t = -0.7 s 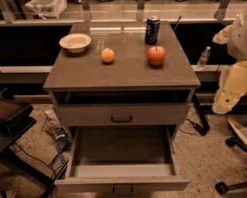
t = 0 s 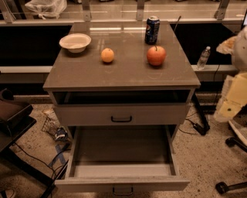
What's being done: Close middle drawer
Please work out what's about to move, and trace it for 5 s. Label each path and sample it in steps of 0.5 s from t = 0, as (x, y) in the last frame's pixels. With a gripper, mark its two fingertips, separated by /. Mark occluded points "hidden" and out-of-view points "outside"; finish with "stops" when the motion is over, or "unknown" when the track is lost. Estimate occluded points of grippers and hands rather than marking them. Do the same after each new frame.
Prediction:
grey drawer with black handle: (122, 159) (122, 159) (122, 159) (122, 159) (122, 159) (122, 159) (122, 159) (122, 159) (122, 159) (122, 157) (122, 151)
robot gripper: (217, 49)/(217, 119) (224, 80)/(222, 149) (232, 111)/(227, 179) (227, 114)/(222, 181) (208, 137)/(204, 190) (188, 167)/(189, 196) (178, 186)/(181, 196) (173, 193)/(173, 196) (167, 188)/(168, 192) (162, 182)/(164, 186) (160, 176)/(161, 179)

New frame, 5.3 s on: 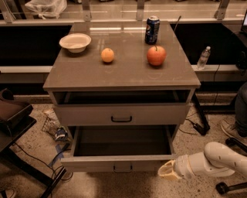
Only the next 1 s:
grey drawer with black handle: (122, 146) (122, 141) (122, 135)
robot gripper: (158, 172)/(159, 175) (155, 166)/(156, 170) (152, 160)/(154, 164)

